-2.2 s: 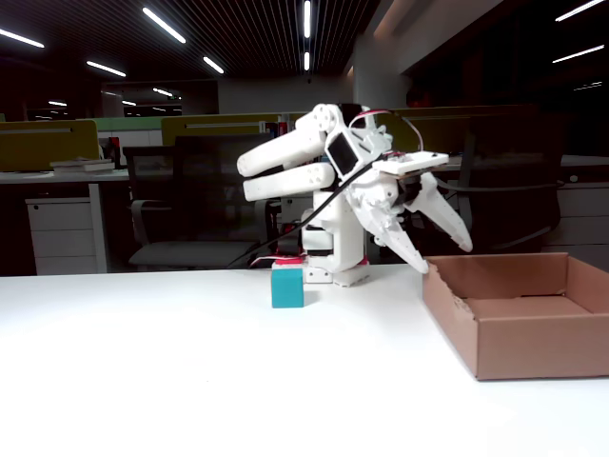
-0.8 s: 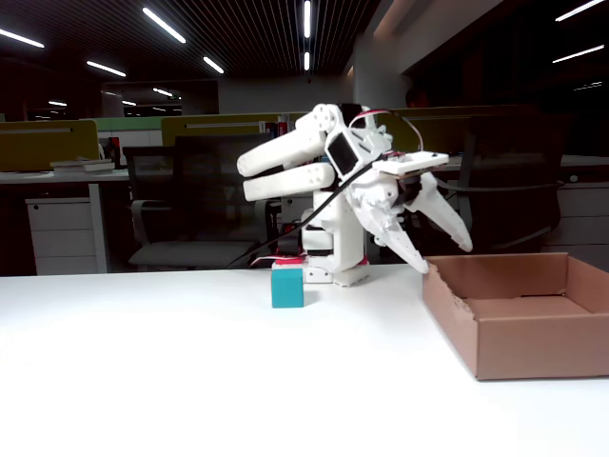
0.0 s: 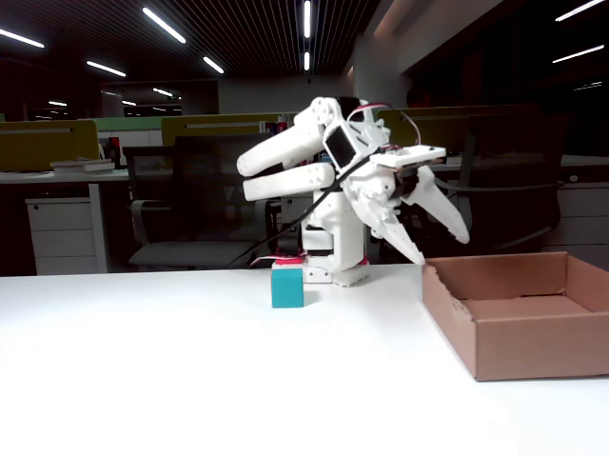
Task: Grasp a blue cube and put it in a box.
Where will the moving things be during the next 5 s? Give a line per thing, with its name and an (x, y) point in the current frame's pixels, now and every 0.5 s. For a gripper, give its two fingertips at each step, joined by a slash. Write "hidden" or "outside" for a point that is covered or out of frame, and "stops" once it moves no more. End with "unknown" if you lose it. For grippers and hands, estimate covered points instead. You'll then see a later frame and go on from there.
white robot gripper: (422, 263)/(466, 242) (381, 236)/(433, 224) (340, 209)/(399, 206) (300, 182)/(365, 189) (285, 208)/(348, 208) (270, 234)/(330, 227) (258, 258)/(318, 252) (257, 275)/(316, 270) (258, 284)/(314, 279) (257, 291)/(310, 285) (257, 294)/(305, 289)

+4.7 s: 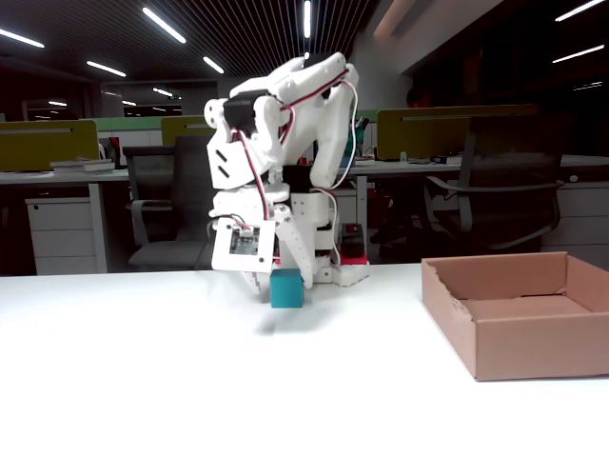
blue cube: (286, 288) (281, 288) (277, 284) (275, 274) (273, 263) (320, 226) (379, 182) (448, 173) (505, 222) (515, 271) (523, 297)
white robot gripper: (257, 293)/(308, 288) (258, 295)/(304, 290) (257, 291)/(300, 287) (255, 277)/(297, 276) (253, 264)/(295, 266) (298, 227)/(343, 226) (354, 184)/(404, 179) (424, 176)/(474, 166) (484, 224)/(530, 212) (497, 274)/(540, 264) (505, 302)/(551, 293)

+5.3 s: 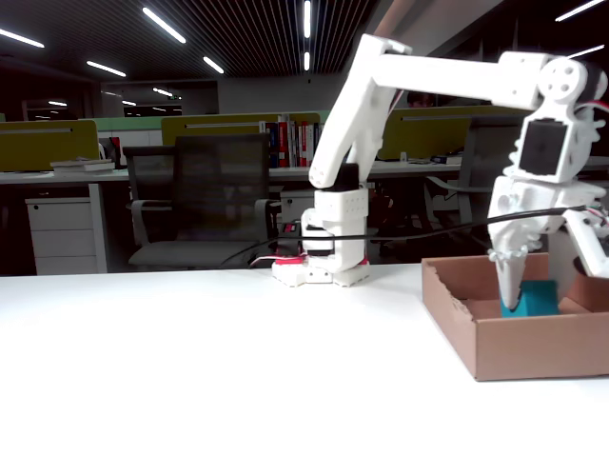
white robot gripper: (511, 308)/(559, 300) (515, 306)/(559, 300) (504, 287)/(551, 282) (494, 268)/(543, 264) (483, 249)/(535, 246) (466, 228)/(521, 221) (448, 207)/(508, 197) (436, 187)/(497, 174) (426, 186)/(486, 168) (420, 212)/(480, 192) (418, 239)/(476, 218)

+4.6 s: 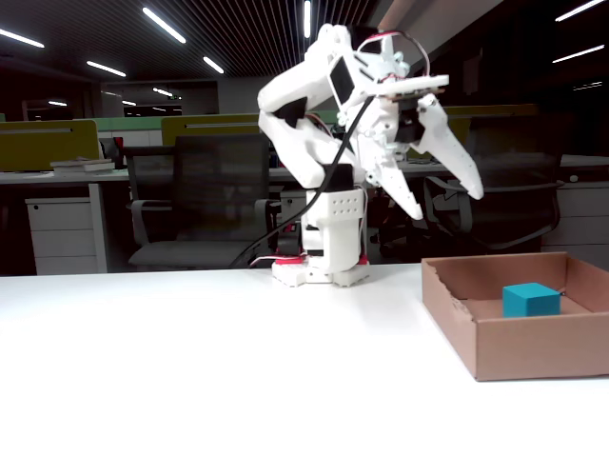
white robot gripper: (419, 218)/(479, 198) (418, 244)/(475, 223) (419, 268)/(473, 245) (423, 276)/(474, 251) (420, 274)/(470, 252) (418, 275)/(467, 253) (416, 276)/(465, 254) stops

